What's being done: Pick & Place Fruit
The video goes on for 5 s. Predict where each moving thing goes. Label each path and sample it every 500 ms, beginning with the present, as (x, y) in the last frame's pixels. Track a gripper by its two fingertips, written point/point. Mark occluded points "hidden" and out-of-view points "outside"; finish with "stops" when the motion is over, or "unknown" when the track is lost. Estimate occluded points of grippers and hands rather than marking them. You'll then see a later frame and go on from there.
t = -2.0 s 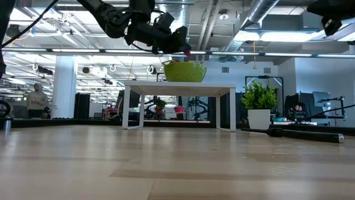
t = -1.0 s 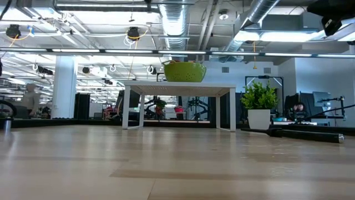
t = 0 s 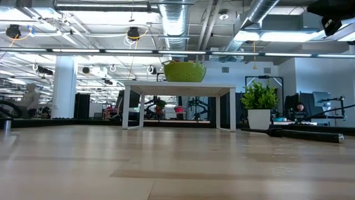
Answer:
yellow lemon: hidden hidden hidden hidden hidden hidden hidden hidden (188, 104) (247, 126) (275, 127)
robot's left gripper: outside outside outside outside outside outside outside (111, 86)/(90, 86) (173, 60)/(164, 65) (202, 41)/(201, 40) (207, 25)/(208, 18)

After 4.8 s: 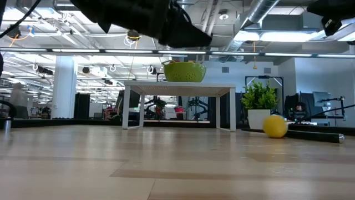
yellow lemon: (275, 127) (275, 127) (275, 127) (275, 127) (275, 127) (275, 127) (275, 127) (275, 127) (275, 127) (260, 126) (254, 126)
robot's left gripper: (209, 45)/(211, 42) (199, 1)/outside outside outside outside stops
robot's right gripper: (308, 9)/(308, 10) (308, 9)/(308, 10) outside (267, 6)/(267, 7) (247, 32)/(247, 32) (241, 40)/(241, 40) (266, 61)/(266, 61) (263, 84)/(270, 89) (266, 114)/(274, 114) (267, 127)/(275, 124) (260, 127)/(268, 126)

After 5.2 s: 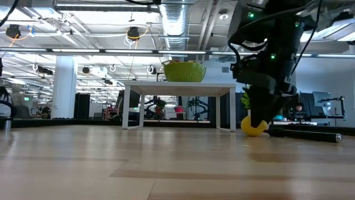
yellow lemon: (254, 126) (255, 126) (253, 126) (251, 126) (250, 126) (251, 126) (251, 126) (251, 126) (251, 126) (246, 122) (221, 103)
robot's right gripper: (255, 127)/(264, 126) (241, 125)/(252, 126) (251, 141)/(263, 139) (251, 137)/(258, 137) (244, 136)/(256, 137) (238, 135)/(248, 135) (237, 135)/(250, 135) (244, 136)/(252, 136) (244, 136)/(251, 136) (243, 136)/(251, 137) (233, 131)/(241, 134)

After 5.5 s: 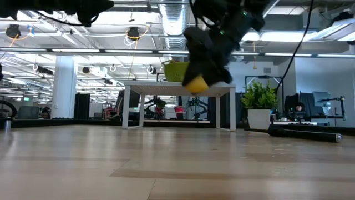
yellow lemon: (196, 84) (179, 46) (183, 48) (186, 56) (185, 61) stops
black knife: (293, 134) (293, 134) (293, 134) (293, 134) (293, 134) (293, 134) (293, 134) (293, 134) (293, 134) (293, 134) (284, 133)
robot's right gripper: (186, 90)/(195, 97) (165, 41)/(172, 49) (178, 47)/(184, 53) (176, 64)/(183, 68) (175, 58)/(184, 65) (174, 20)/(180, 31) (224, 44)/(230, 50) (272, 80)/(278, 81) (289, 108)/(301, 110) (295, 133)/(306, 130) (299, 142)/(304, 141)

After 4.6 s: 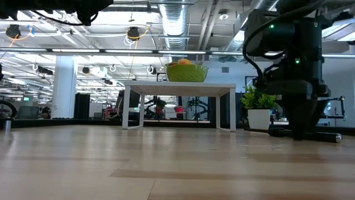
black knife: (293, 134) (282, 133) (265, 106) (248, 78) (243, 62) (246, 62) (230, 72) (217, 77) (214, 79) (219, 81) (221, 82)
robot's right gripper: (297, 139)/(307, 136) (299, 139)/(302, 139) (301, 135)/(303, 136) (270, 95)/(273, 100) (253, 63)/(257, 68) (251, 61)/(256, 63) (229, 71)/(233, 74) (215, 77)/(219, 79) (216, 80)/(221, 81) (213, 81)/(221, 84) (214, 73)/(221, 76)

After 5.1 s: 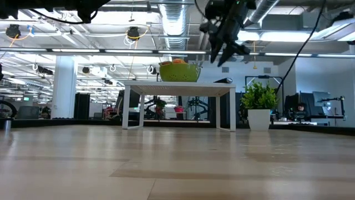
robot's left gripper: outside outside outside outside outside outside outside outside outside (85, 16)/(68, 5) (77, 16)/(58, 5)
robot's right gripper: (212, 66)/(218, 69) (196, 17)/(197, 18) (224, 11)/(224, 12) (234, 11)/(234, 12) (255, 26)/(255, 27) (270, 49)/(269, 49) (272, 55)/(271, 55) stops

